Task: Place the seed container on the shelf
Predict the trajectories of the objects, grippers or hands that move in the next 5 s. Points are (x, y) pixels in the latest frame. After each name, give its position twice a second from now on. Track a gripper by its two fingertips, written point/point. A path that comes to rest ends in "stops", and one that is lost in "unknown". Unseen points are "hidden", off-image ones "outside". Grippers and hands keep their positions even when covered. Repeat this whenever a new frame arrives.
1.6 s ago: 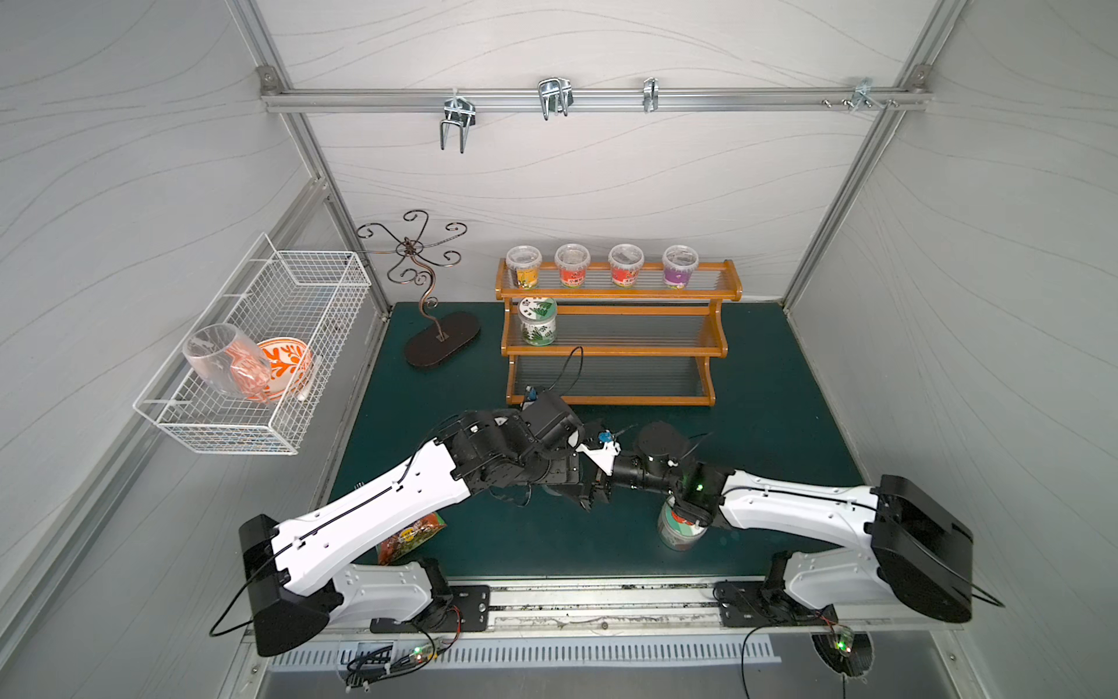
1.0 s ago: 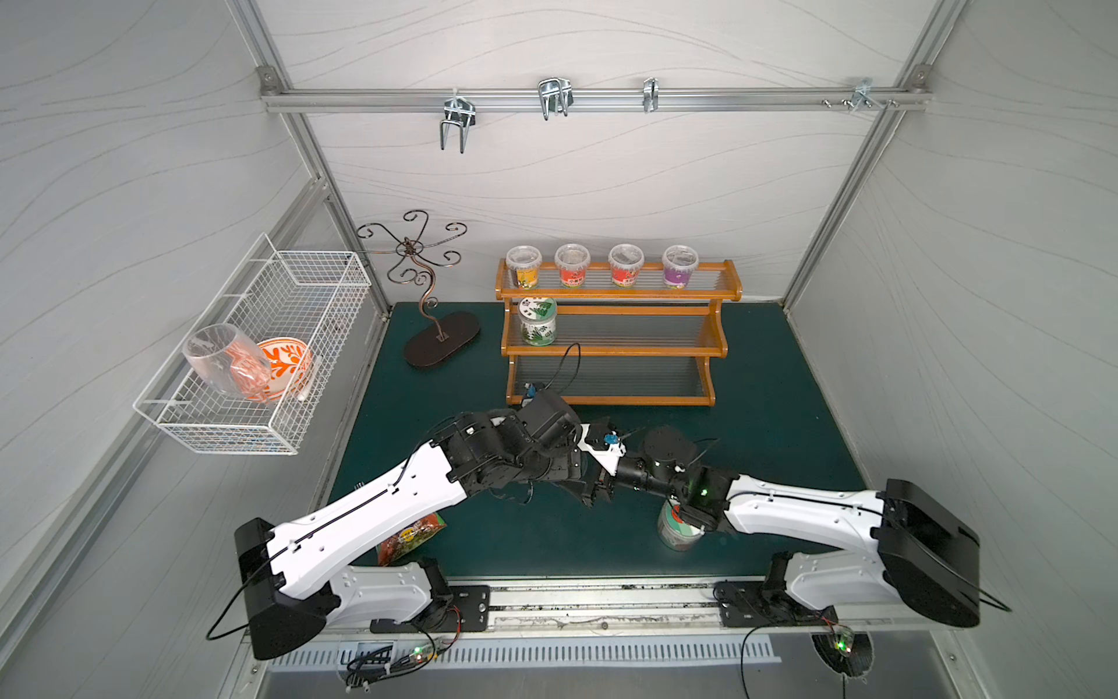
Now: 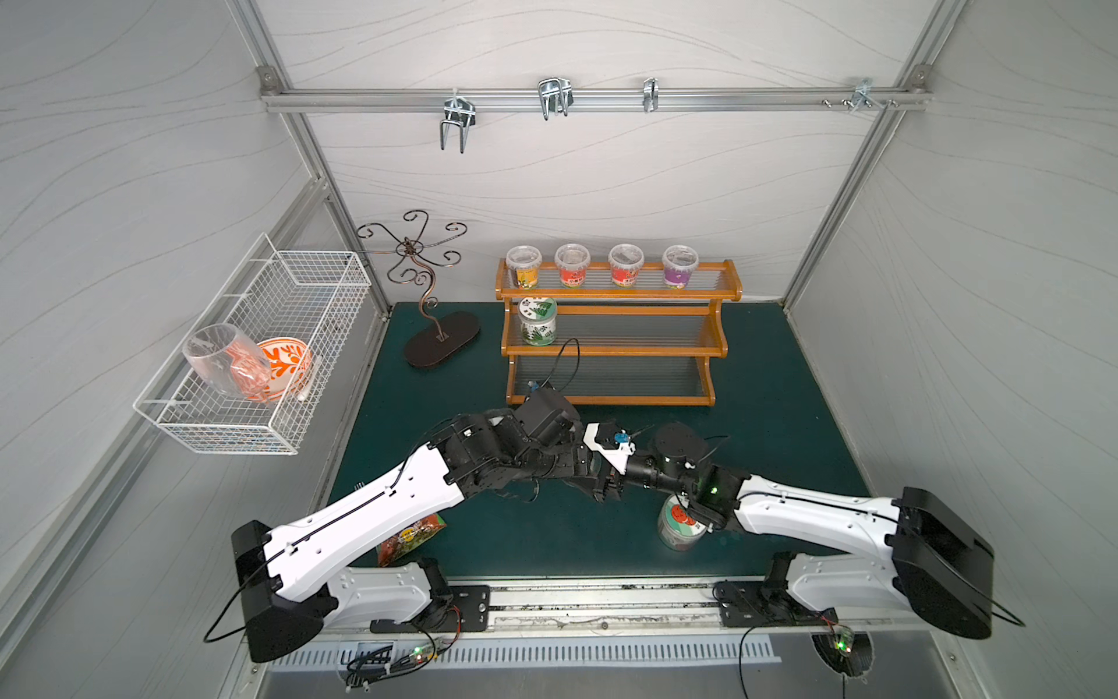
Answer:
green and white seed container: hidden hidden (597, 358) (601, 330) (594, 322) stops
left gripper: (578, 488)/(583, 447) (575, 469)/(581, 428) (571, 450)/(578, 409) (568, 444)/(575, 404) (567, 443)/(575, 402) (566, 444)/(574, 403) (566, 447)/(573, 407) (567, 451)/(573, 410) (563, 459)/(565, 419) (552, 467)/(547, 433) (533, 459)/(502, 448)
right gripper: (564, 479)/(571, 446) (572, 435)/(589, 406) (580, 391)/(608, 367) (585, 343)/(618, 327) (579, 332)/(612, 320) (573, 327)/(607, 317) (568, 323)/(603, 316) (572, 338)/(610, 322) (586, 361)/(624, 341) (612, 394)/(642, 361) (633, 441)/(657, 411)

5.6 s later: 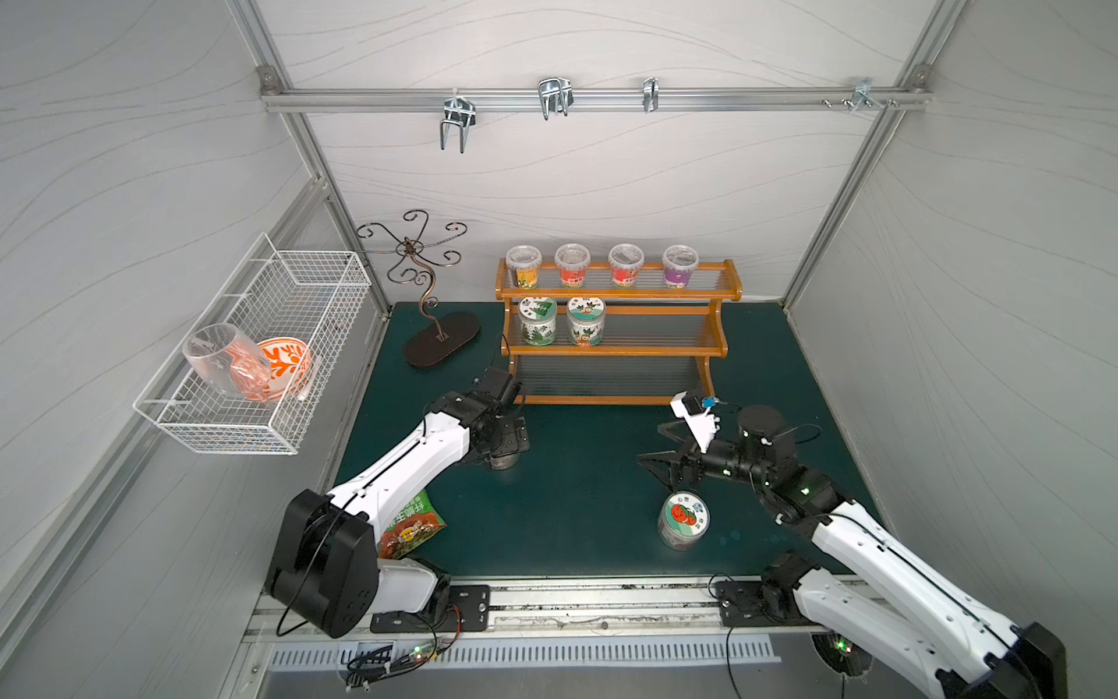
pink-labelled seed container: (501, 449) (501, 449) (501, 449) (528, 449) (569, 451) (596, 457) (603, 460) (609, 458) (610, 456) (622, 421) (634, 374)
left gripper: (526, 449)/(484, 449) (528, 444)/(480, 446) (526, 444)/(482, 446) (546, 450)/(516, 440) (579, 464)/(570, 434) (600, 476)/(605, 435) (605, 480)/(612, 437) (610, 481)/(616, 437) (616, 475)/(612, 430) (609, 446)/(588, 412) (599, 426)/(565, 402)
right gripper: (636, 458)/(657, 428) (634, 458)/(657, 428) (634, 460)/(657, 428) (630, 465)/(647, 429) (623, 474)/(630, 431) (609, 487)/(612, 437) (596, 491)/(601, 440) (595, 488)/(599, 442) (596, 483)/(601, 442) (607, 441)/(626, 410) (618, 389)/(650, 367)

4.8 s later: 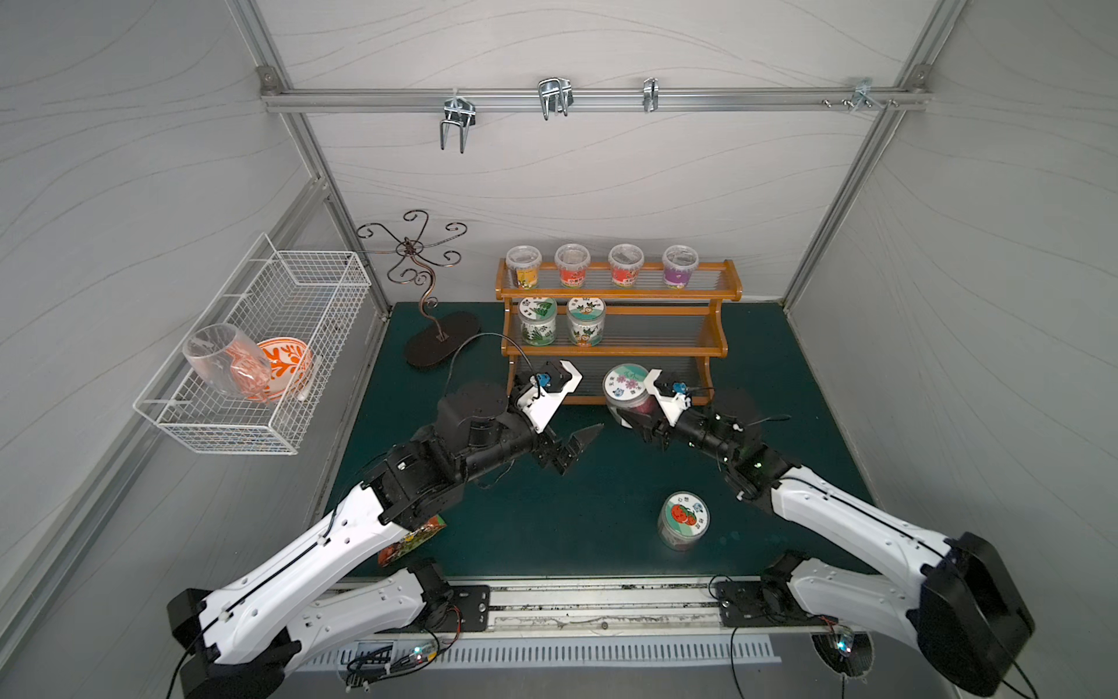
pink-labelled seed container: (631, 395) (639, 343) (638, 325) stops
left gripper: (603, 425)/(571, 400) (592, 428)/(556, 404) (587, 432)/(550, 405) (583, 426)/(547, 400) (583, 426)/(547, 400) (583, 426)/(547, 400) (586, 428)/(550, 402) (607, 451)/(575, 422) (651, 505)/(630, 466) (695, 563)/(687, 514) (698, 551)/(689, 503)
right gripper: (615, 411)/(645, 386) (622, 356)/(657, 339) (622, 336)/(657, 322) (615, 330)/(650, 318) (615, 334)/(655, 320) (621, 335)/(657, 323) (625, 336)/(663, 324) (644, 356)/(683, 341) (681, 384)/(719, 368) (718, 397)/(760, 388) (727, 399)/(767, 393)

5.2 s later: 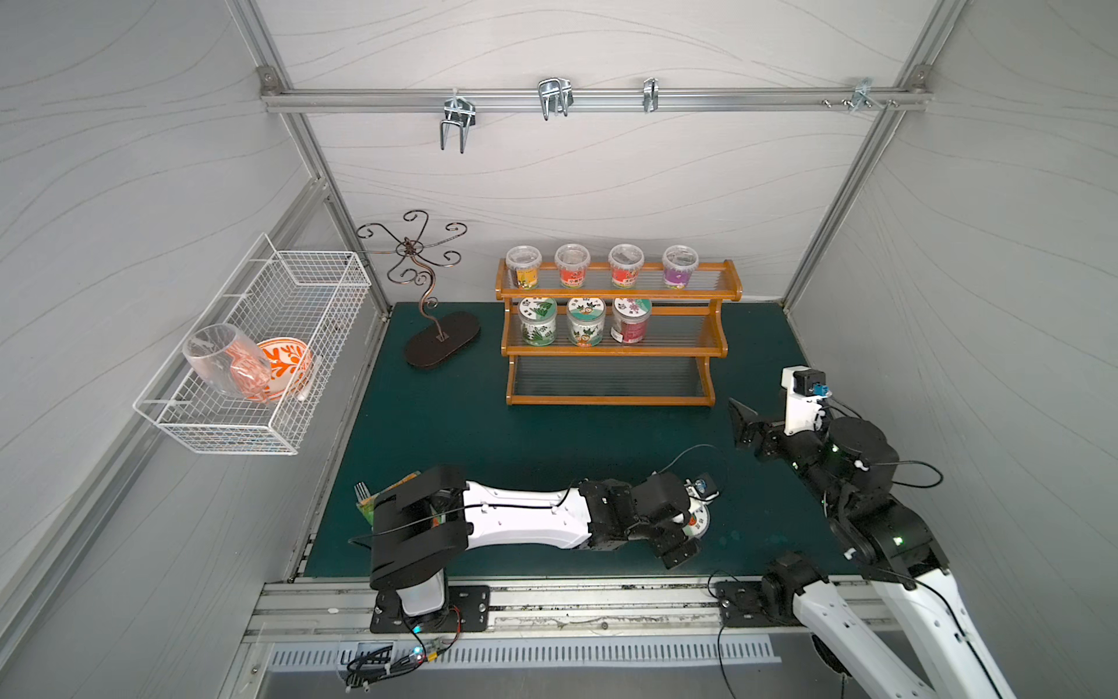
seed container with red fruit lid: (683, 519) (685, 519) (665, 501) (633, 470) (598, 456) (587, 450) (593, 450) (599, 449) (605, 447) (628, 427) (662, 381)
left gripper: (699, 547)/(690, 498) (700, 545)/(690, 500) (681, 521)/(668, 480) (648, 483)/(631, 446) (610, 471)/(598, 433) (597, 467)/(589, 428) (602, 467)/(595, 428) (608, 467)/(601, 428) (609, 462)/(599, 420) (606, 441)/(586, 403) (596, 434)/(563, 404)
right gripper: (730, 400)/(770, 395) (730, 400)/(770, 395) (713, 410)/(750, 394) (683, 427)/(715, 393) (645, 460)/(648, 412) (620, 475)/(614, 422) (605, 477)/(603, 427) (590, 479)/(593, 431) (599, 471)/(602, 431) (619, 449)/(630, 413) (646, 398)/(675, 372)

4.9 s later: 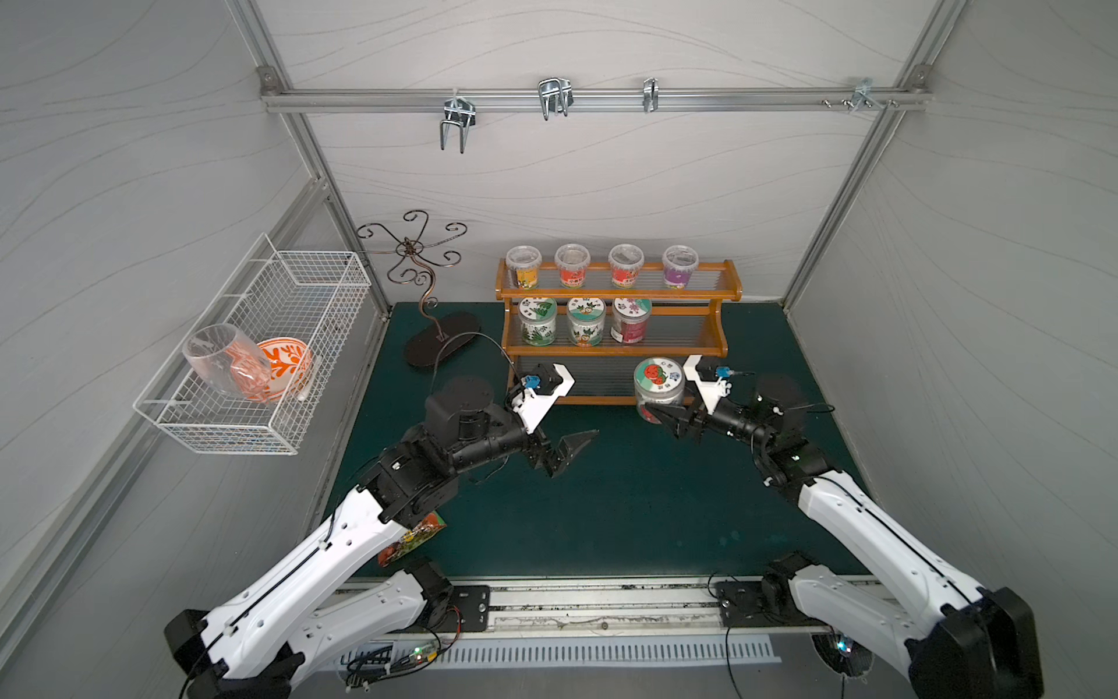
seed container with red fruit lid: (659, 390) (674, 351) (682, 326) stops
left gripper: (599, 432)/(568, 402) (587, 437)/(552, 408) (586, 436)/(550, 407) (588, 437)/(553, 407) (592, 434)/(557, 406) (592, 433)/(557, 405) (568, 397)/(524, 384) (477, 397)/(416, 405) (475, 401)/(414, 411) stops
right gripper: (643, 407)/(671, 379) (657, 362)/(690, 343) (665, 333)/(700, 322) (663, 324)/(699, 317) (661, 322)/(700, 316) (667, 325)/(707, 320) (697, 353)/(739, 346) (728, 400)/(772, 395) (713, 403)/(755, 395) (698, 405)/(737, 395) (698, 397)/(738, 387)

